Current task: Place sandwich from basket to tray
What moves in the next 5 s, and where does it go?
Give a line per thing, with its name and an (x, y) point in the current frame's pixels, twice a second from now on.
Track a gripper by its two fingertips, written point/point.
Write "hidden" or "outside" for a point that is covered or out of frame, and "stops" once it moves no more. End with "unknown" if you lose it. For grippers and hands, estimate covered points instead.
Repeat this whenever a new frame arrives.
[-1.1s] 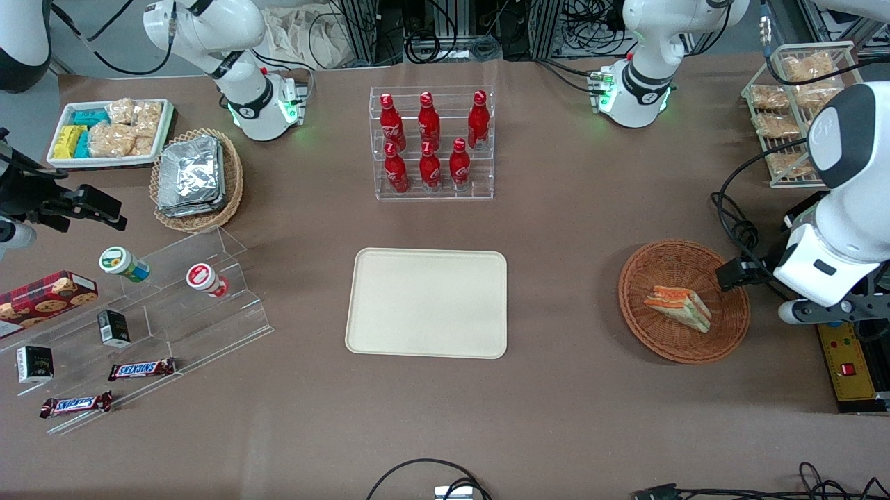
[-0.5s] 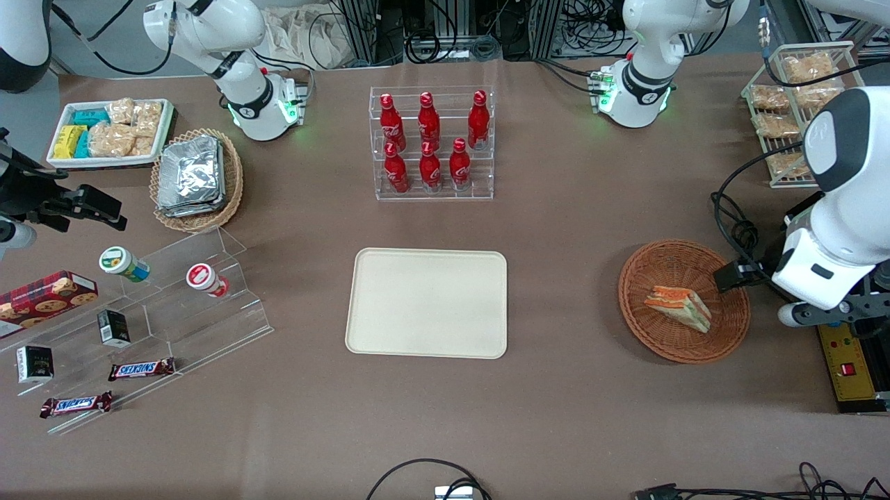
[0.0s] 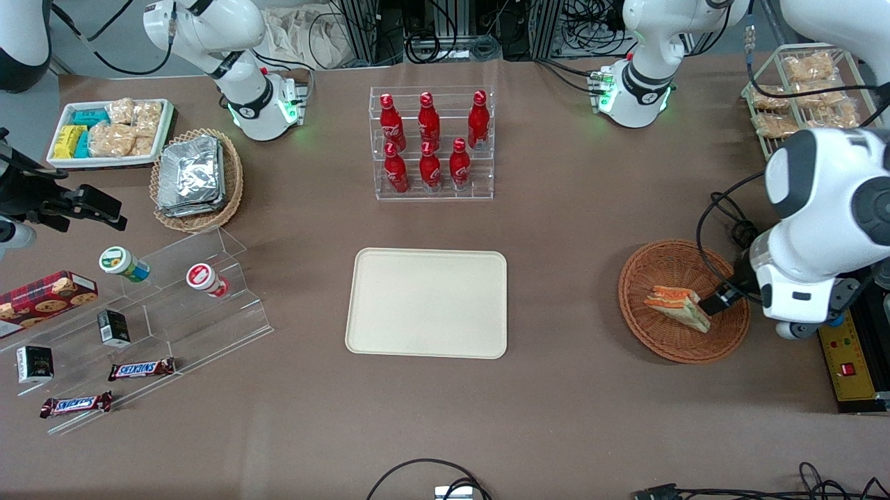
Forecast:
wrapped triangular sandwich: (679, 307) (679, 307) (679, 307) (679, 307) (683, 304) (701, 297) (672, 291) (566, 296) (509, 303) (484, 304) (477, 303)
gripper: (704, 305)/(739, 276) (701, 308)/(723, 275) (681, 307)/(697, 275) (672, 307)/(687, 276) (677, 302)/(684, 288) (706, 287)/(713, 279) (682, 276)/(691, 271) (547, 265)/(556, 263) (502, 287)/(511, 286) (478, 288)/(486, 287) (470, 291)/(490, 290)

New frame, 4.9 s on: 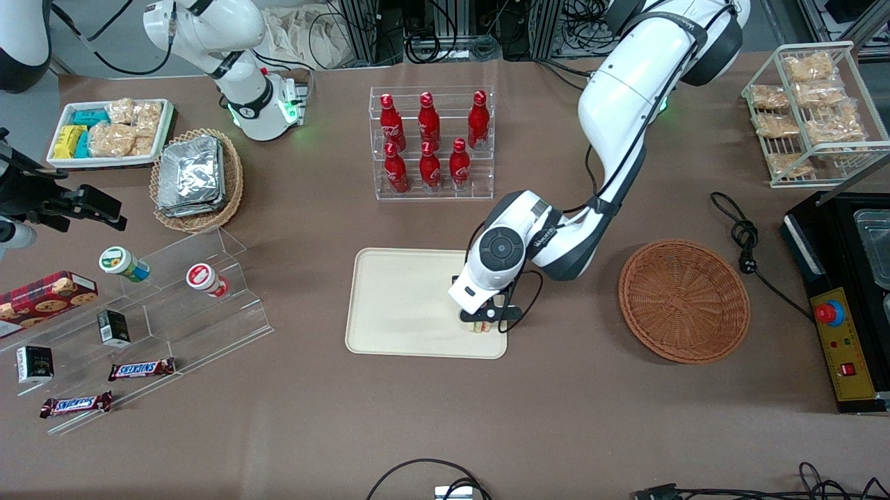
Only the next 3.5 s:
gripper: (473, 289)/(487, 289) (469, 286)/(504, 284) (543, 260)/(585, 253) (620, 250)/(666, 247) (663, 253)/(710, 254) (677, 252)/(725, 254) (692, 253)/(741, 255) (692, 254)/(745, 255)

